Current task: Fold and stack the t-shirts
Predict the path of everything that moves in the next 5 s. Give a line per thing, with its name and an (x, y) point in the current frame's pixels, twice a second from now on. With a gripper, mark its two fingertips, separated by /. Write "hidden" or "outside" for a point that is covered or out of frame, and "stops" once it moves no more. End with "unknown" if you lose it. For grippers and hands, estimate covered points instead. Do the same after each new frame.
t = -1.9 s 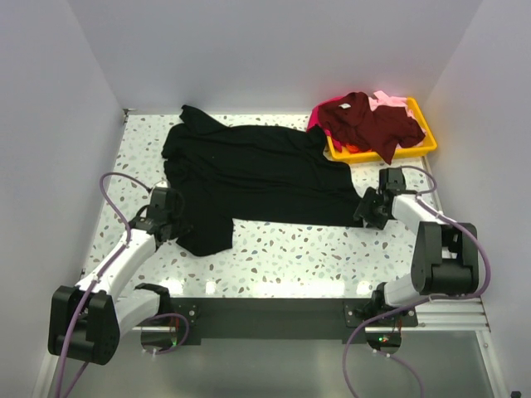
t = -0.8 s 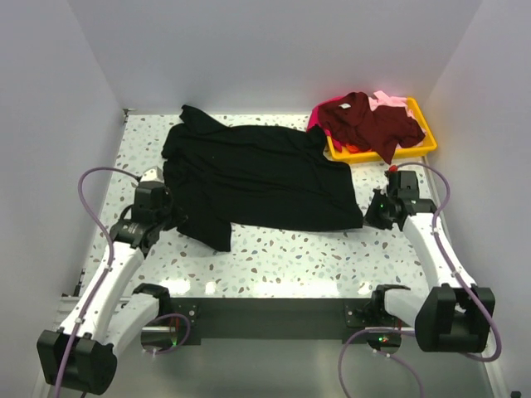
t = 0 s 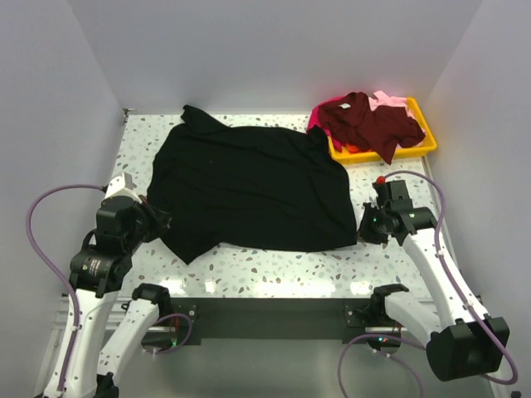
black t-shirt: (248, 189) (247, 192) (247, 191) (246, 182) (246, 177) (247, 174) stops
robot's left gripper: (170, 215)/(170, 215) (174, 220)/(174, 220) (182, 203)/(182, 203) (171, 185)/(171, 185) (171, 168)/(171, 168) (166, 164)/(166, 164) (163, 159)/(163, 159) (166, 151)/(167, 151) (150, 174)/(173, 159) (144, 211)/(162, 197) (138, 214)/(154, 200)
robot's right gripper: (355, 238)/(355, 238) (355, 237)/(355, 237) (345, 214)/(345, 214) (345, 195)/(345, 195) (346, 184)/(346, 184) (351, 186)/(351, 186) (353, 185)/(353, 185) (352, 175)/(352, 175) (341, 192)/(361, 197) (339, 205)/(356, 211) (337, 213)/(353, 218)

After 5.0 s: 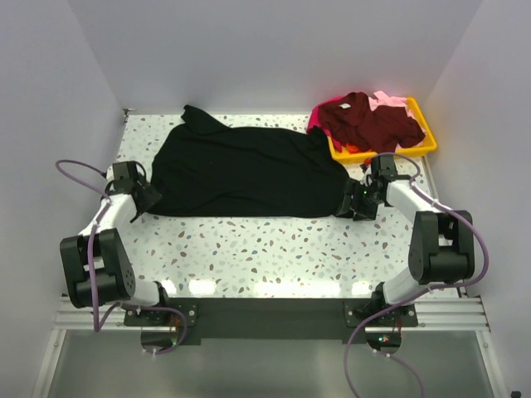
black t-shirt: (247, 171) (247, 171) (248, 172) (248, 174) (248, 176) (248, 176) (248, 176) (245, 181) (241, 191) (241, 198) (241, 199)
robot's left gripper: (138, 213)/(154, 200) (141, 214)/(155, 201) (151, 207)/(151, 207) (149, 209)/(149, 209) (136, 212)/(144, 204) (142, 201)/(160, 187) (174, 198)/(192, 186) (172, 203)/(188, 190) (159, 221)/(175, 206) (146, 212)/(167, 195) (170, 234)/(191, 222)
robot's right gripper: (337, 213)/(353, 218) (340, 212)/(356, 217) (345, 215)/(349, 216) (359, 209)/(359, 209) (360, 211)/(370, 214) (352, 195)/(370, 199) (308, 198)/(324, 200) (294, 204)/(309, 205) (286, 225)/(302, 224) (295, 236)/(312, 235) (293, 232)/(311, 231)

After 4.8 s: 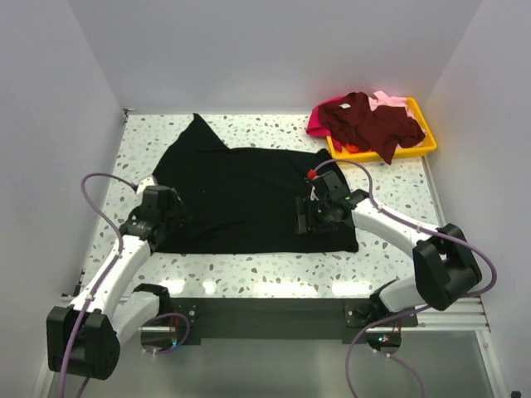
robot's left gripper: (164, 226)/(186, 213) (171, 241)/(190, 231) (173, 246)/(188, 238) (181, 241)/(182, 240) (188, 223)/(188, 223) (206, 193)/(206, 193) (215, 182)/(215, 182) (225, 182)/(225, 182) (201, 169)/(228, 168) (178, 201)/(204, 194) (175, 204)/(199, 194)
robot's right gripper: (295, 232)/(313, 231) (296, 238)/(313, 237) (296, 239)/(314, 238) (296, 239)/(314, 238) (297, 240)/(316, 238) (298, 240)/(316, 239) (299, 240)/(317, 238) (299, 242)/(318, 241) (301, 234)/(320, 233) (314, 219)/(335, 220) (313, 220)/(335, 222)

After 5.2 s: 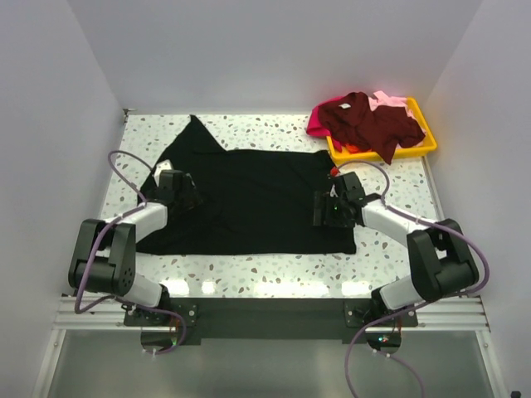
black t-shirt: (239, 200) (237, 211) (236, 216) stops
robot's left gripper: (172, 210)/(196, 199) (167, 224)/(192, 212) (171, 194)/(195, 182) (180, 197)/(204, 186) (180, 197)/(204, 187) (184, 149)/(206, 139) (190, 160)/(209, 152) (191, 162)/(205, 156) (196, 160)/(197, 160) stops
robot's right gripper: (312, 224)/(334, 225) (308, 240)/(330, 240) (311, 209)/(337, 209) (309, 218)/(335, 217) (311, 221)/(336, 220) (313, 202)/(339, 202) (318, 206)/(346, 206) (322, 212)/(349, 213) (326, 215)/(353, 216) (332, 188)/(357, 194) (331, 174)/(350, 179)

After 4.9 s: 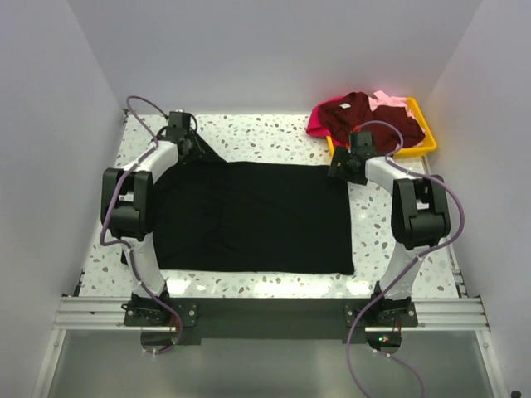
black t-shirt: (236, 216) (236, 216) (236, 216) (237, 218) (236, 223) (235, 228) stops
robot's left gripper: (198, 156)/(198, 156) (198, 161)/(198, 161) (199, 172)/(199, 172) (198, 181)/(198, 181) (193, 194)/(193, 194) (186, 208)/(186, 208) (184, 214)/(184, 214) (179, 224)/(192, 218) (176, 217)/(198, 209) (185, 211)/(205, 204) (187, 221)/(207, 214)
robot's right gripper: (331, 175)/(351, 180) (333, 167)/(346, 170) (339, 167)/(339, 167) (342, 175)/(342, 175) (345, 194)/(345, 194) (351, 204)/(351, 204) (353, 214)/(353, 214) (349, 218)/(360, 219) (341, 214)/(361, 217) (325, 216)/(343, 219) (313, 217)/(330, 220)

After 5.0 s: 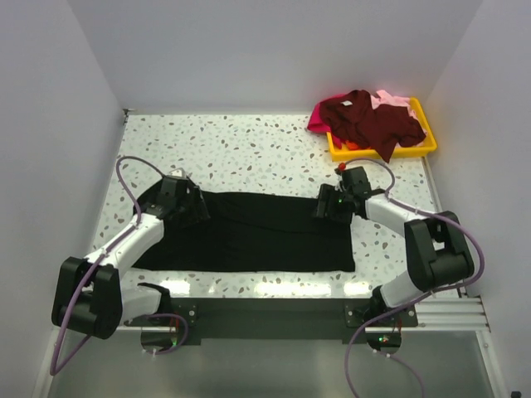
black t-shirt: (236, 231) (249, 229) (261, 229) (273, 230) (285, 231) stops
robot's left gripper: (187, 221)/(207, 214) (189, 218)/(209, 212) (189, 217)/(210, 210) (195, 205)/(215, 198) (196, 203)/(216, 197) (195, 204)/(215, 197) (195, 204)/(215, 197) (195, 206)/(215, 199) (199, 205)/(219, 199) (218, 195)/(235, 193) (233, 194)/(248, 194)
robot's right gripper: (313, 217)/(330, 220) (332, 208)/(349, 216) (368, 209)/(385, 222) (343, 199)/(364, 206) (267, 235)/(285, 233) (248, 229)/(262, 228) (247, 232)/(260, 232) (253, 230)/(259, 231) (257, 222)/(257, 222) (284, 200)/(284, 200) (283, 204)/(283, 204)

